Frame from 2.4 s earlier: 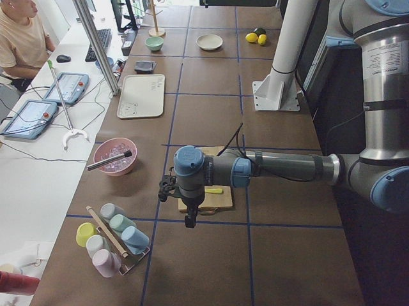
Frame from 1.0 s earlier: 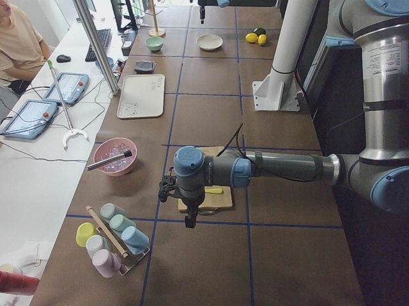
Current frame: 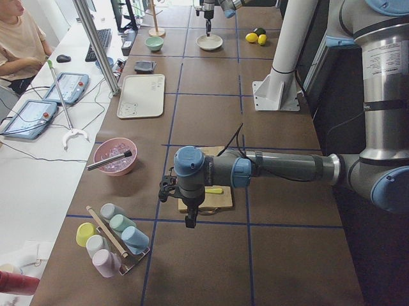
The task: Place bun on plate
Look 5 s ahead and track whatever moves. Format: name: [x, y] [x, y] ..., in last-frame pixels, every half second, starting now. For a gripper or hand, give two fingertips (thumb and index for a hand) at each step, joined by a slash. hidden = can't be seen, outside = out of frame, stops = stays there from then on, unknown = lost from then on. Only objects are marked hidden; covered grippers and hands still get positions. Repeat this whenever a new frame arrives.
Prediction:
cream round plate: [210, 42] [205, 46] [200, 50] [195, 54] [198, 79] [203, 89] [205, 92] stops
seated person's hand: [40, 60]/[42, 65] [30, 43]/[31, 45] [20, 27]/[20, 25] [9, 10]/[9, 5] [7, 9]/[6, 4] [6, 9]/[5, 4] [6, 9]/[5, 4] outside outside outside outside
robot's left gripper: [193, 225]/[198, 202] [193, 225]/[198, 202] [193, 224]/[197, 202] [193, 225]/[197, 202] [193, 225]/[197, 202] [193, 224]/[197, 202] [193, 224]/[197, 202] [191, 220]/[197, 198] [180, 211]/[187, 190] [173, 197]/[178, 176] [174, 175]/[179, 156]
robot's right gripper: [209, 37]/[208, 35] [208, 36]/[208, 36] [203, 37]/[203, 37] [196, 48]/[196, 48] [199, 72]/[199, 72] [207, 82]/[207, 82] [205, 81]/[206, 79] [190, 54]/[192, 49] [188, 26]/[186, 20] [196, 8]/[193, 2] [210, 2]/outside

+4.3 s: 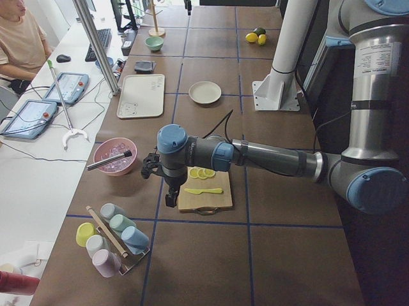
small white bun: hidden hidden [199, 156] [199, 156] [199, 156] [199, 156] [196, 152] [195, 133] [194, 113] [196, 98] [203, 93]
robot's left gripper: [173, 203]/[180, 182] [171, 186]/[176, 165] [182, 164]/[186, 147] [195, 160]/[196, 145] [201, 160]/[199, 147] [204, 162]/[201, 150] [202, 156]/[202, 153] [196, 140]/[196, 138] [196, 110]/[196, 109] [201, 97]/[201, 95] [208, 97]/[208, 95]
robot's right gripper: [191, 14]/[188, 8] [205, 3]/outside [212, 1]/outside stops

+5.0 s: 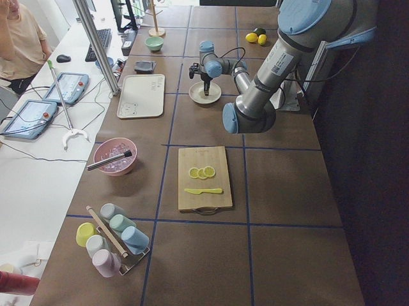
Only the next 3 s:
seated person's hand: [8, 6]/[7, 1] [7, 6]/[7, 1] [7, 6]/[7, 1] [7, 6]/[6, 1] [13, 16]/[13, 12] [29, 39]/[31, 41] [37, 52]/[41, 56]
robot's left gripper: [208, 97]/[208, 95] [208, 97]/[209, 92] [202, 101]/[204, 91] [187, 124]/[192, 112] [168, 169]/[175, 152] [176, 217]/[181, 195] [182, 228]/[185, 205]

